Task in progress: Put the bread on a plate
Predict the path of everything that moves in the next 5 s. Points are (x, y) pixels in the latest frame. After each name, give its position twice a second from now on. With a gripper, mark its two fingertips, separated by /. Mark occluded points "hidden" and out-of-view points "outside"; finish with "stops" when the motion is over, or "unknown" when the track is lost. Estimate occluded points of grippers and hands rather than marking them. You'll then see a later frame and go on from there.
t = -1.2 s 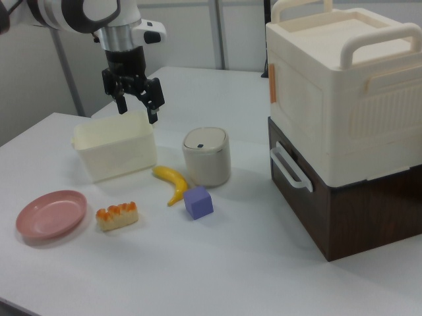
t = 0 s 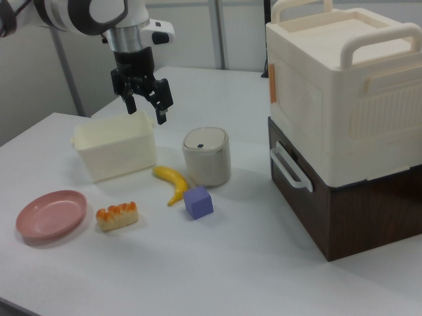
bread roll: (117, 217) (143, 228) (168, 239) (172, 240) stops
small beige lidded bin: (207, 157) (207, 157) (207, 157) (206, 154) (204, 150) (202, 147) stops
gripper: (162, 122)/(135, 113) (163, 123)/(136, 114) (163, 123)/(136, 114) (163, 123)/(136, 114) (163, 123)/(136, 114) (163, 123)/(136, 114) (163, 123)/(136, 114) (163, 129)/(136, 120) (166, 144)/(130, 142) (177, 166)/(144, 176) (175, 197)/(146, 214)

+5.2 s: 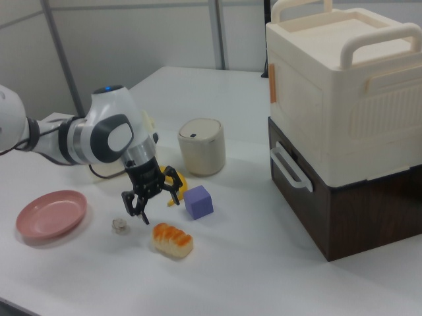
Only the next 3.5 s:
bread roll: (172, 240) (174, 240) (146, 232) (101, 219) (55, 207) (48, 215) stops
gripper: (177, 204)/(149, 222) (189, 228)/(164, 246) (181, 225)/(162, 238) (115, 197)/(96, 209) (59, 192)/(38, 204) (67, 175)/(36, 187) (130, 136)/(99, 136) (163, 134)/(138, 126)

